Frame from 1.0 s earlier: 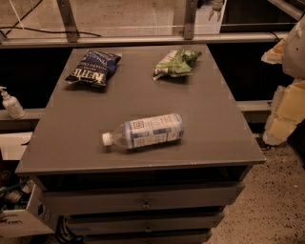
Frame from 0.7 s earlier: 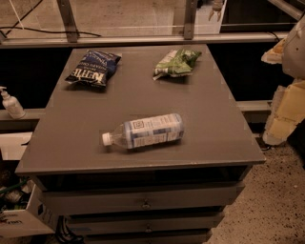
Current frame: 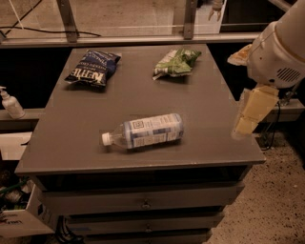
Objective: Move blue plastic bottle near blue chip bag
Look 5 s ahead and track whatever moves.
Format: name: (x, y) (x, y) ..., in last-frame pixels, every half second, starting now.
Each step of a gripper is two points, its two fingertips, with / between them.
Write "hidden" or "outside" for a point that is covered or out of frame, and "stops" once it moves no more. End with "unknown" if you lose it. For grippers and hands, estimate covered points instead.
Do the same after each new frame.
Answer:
clear plastic bottle with blue label: (145, 132) (145, 132) (145, 132) (145, 132) (144, 133) (139, 128) (129, 113) (120, 102) (115, 98) (112, 91) (114, 89)
robot gripper with yellow fingers: (239, 136)/(229, 61) (202, 140)/(195, 70) (178, 149)/(172, 81) (162, 154)/(157, 94) (155, 150)/(151, 109) (146, 142)/(144, 115) (136, 127)/(135, 101) (128, 115)/(128, 91) (124, 111)/(123, 86) (120, 103)/(119, 79) (122, 100)/(120, 78)

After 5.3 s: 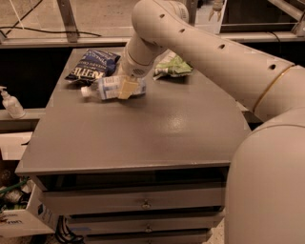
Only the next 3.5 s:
clear plastic bottle with blue label: (115, 88) (114, 87) (114, 84) (114, 82) stops
robot gripper with yellow fingers: (122, 98)/(121, 76) (122, 97)/(120, 75) (122, 95)/(120, 73) (123, 94)/(120, 69) (125, 97)/(121, 61) (127, 100)/(122, 54) (134, 96)/(133, 42) (146, 90)/(155, 34)

